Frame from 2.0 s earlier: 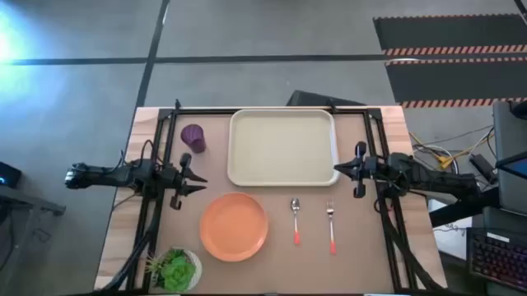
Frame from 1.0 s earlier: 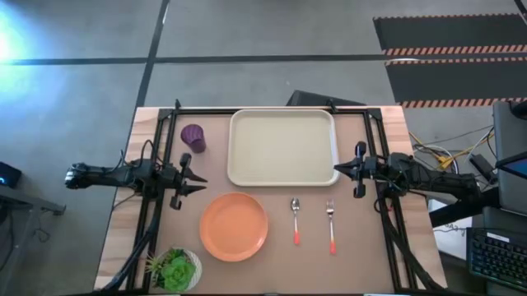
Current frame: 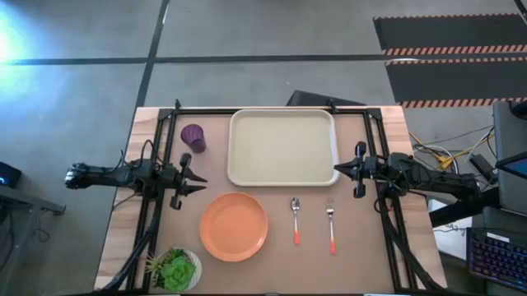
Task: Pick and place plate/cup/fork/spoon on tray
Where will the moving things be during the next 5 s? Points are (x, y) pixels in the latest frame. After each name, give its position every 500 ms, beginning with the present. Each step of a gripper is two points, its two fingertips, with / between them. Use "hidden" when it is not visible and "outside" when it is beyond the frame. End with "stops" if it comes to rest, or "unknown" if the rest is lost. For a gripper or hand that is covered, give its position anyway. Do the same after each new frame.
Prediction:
robot's left gripper: (206, 183)/(206, 187) (206, 183)/(206, 187) (192, 171)/(191, 176) (149, 153)/(147, 158) (153, 160)/(150, 165) (180, 132)/(180, 135) stops
robot's right gripper: (333, 168)/(333, 168) (335, 157)/(335, 157) (344, 141)/(344, 141) (342, 139)/(342, 139) (344, 138)/(344, 138) (346, 130)/(347, 127) (348, 125)/(349, 121) (346, 126)/(347, 123) (344, 128)/(346, 125) (325, 137)/(327, 133) (309, 146)/(311, 142)

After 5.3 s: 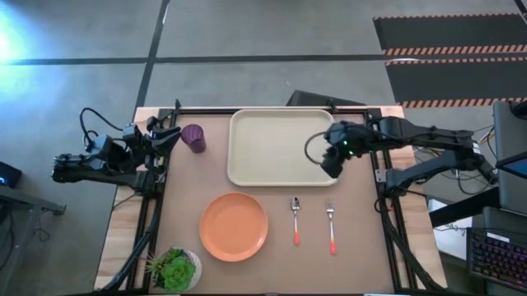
fork with orange handle: (331, 226) (331, 226) (331, 226) (331, 226) (331, 226) (332, 226) (334, 224) (329, 211) (324, 186) (321, 157) (320, 151)
robot's left gripper: (181, 129)/(182, 133) (182, 129)/(182, 133) (182, 132)/(182, 136) (182, 138)/(182, 142) stops
robot's right gripper: (324, 156)/(326, 153) (345, 188)/(348, 185) (336, 224)/(340, 220) (331, 227)/(339, 226) (328, 231)/(336, 230) (328, 227)/(335, 227) (333, 225)/(333, 225) (327, 220)/(328, 220) (322, 189)/(323, 189) (320, 152)/(320, 152) (322, 154)/(322, 154)

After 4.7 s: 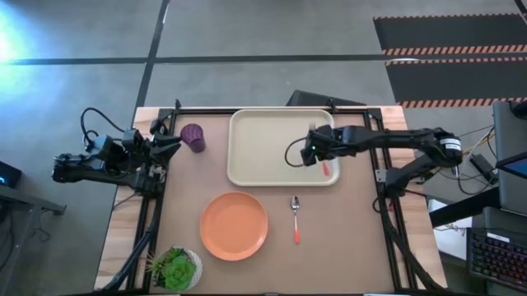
robot's right gripper: (318, 152)/(318, 152) (320, 154)/(320, 154) (323, 152)/(323, 152) (322, 148)/(322, 148) (324, 153)/(324, 153) (323, 155)/(323, 155) (324, 153)/(324, 153) (321, 153)/(324, 153) (311, 139)/(313, 139) (296, 174)/(298, 172) (309, 209)/(311, 206)

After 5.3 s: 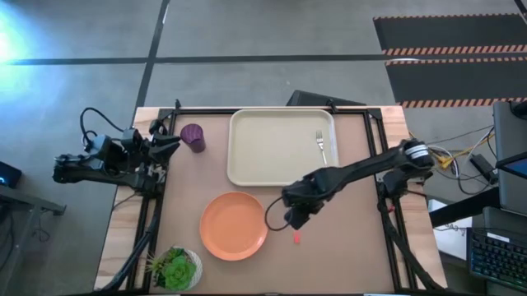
spoon with orange handle: (296, 220) (297, 219) (298, 219) (297, 219) (297, 219) (297, 219) (297, 218) (287, 192) (298, 168) (309, 145) (307, 152)
robot's left gripper: (181, 139)/(180, 143) (171, 145)/(169, 150) (167, 148)/(165, 153) stops
robot's right gripper: (300, 219)/(305, 214) (286, 225)/(294, 221) (285, 220)/(292, 217) (289, 216)/(297, 212) (293, 219)/(301, 217) (291, 221)/(298, 218) (295, 219)/(295, 219) (287, 192)/(287, 192) (302, 147)/(302, 147) (308, 147)/(308, 147) (309, 154)/(309, 154)

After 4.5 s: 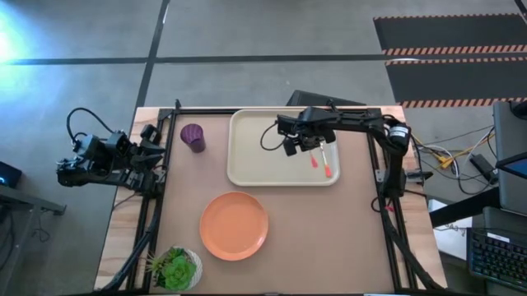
spoon with orange handle: (309, 145) (307, 152) (312, 154) stops
orange plate: (234, 226) (234, 226) (234, 226) (234, 226) (234, 226) (234, 226) (234, 226) (234, 226) (234, 226) (234, 226) (228, 236)
robot's right gripper: (308, 147)/(308, 147) (309, 154)/(309, 154) (311, 154)/(311, 154) (314, 159)/(314, 159) (312, 157)/(313, 157) (305, 150)/(309, 149) (273, 157)/(276, 156) (260, 195)/(264, 193) (258, 216)/(265, 212) (260, 222)/(267, 218) (253, 217)/(253, 217)

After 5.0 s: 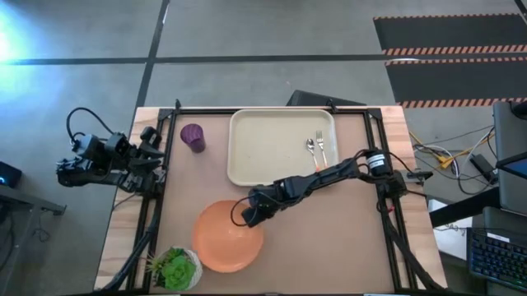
orange plate: (228, 236) (238, 190) (259, 148) (273, 135) (270, 150) (270, 155) stops
robot's left gripper: (163, 155)/(161, 160) (163, 155)/(160, 160) (163, 155)/(160, 160) (162, 155)/(160, 160) (162, 155)/(160, 160) (162, 154)/(160, 159) (162, 154)/(160, 159) (163, 152)/(161, 157) (186, 139)/(188, 143) (200, 143)/(205, 153) (203, 142)/(208, 150)
robot's right gripper: (253, 217)/(253, 217) (266, 172)/(266, 172) (286, 130)/(286, 130) (296, 120)/(296, 120) (295, 138)/(295, 138) (295, 145)/(295, 145) (297, 146)/(297, 146) (301, 143)/(305, 141) (284, 132)/(288, 130) (280, 119)/(282, 116) (287, 126)/(289, 121)

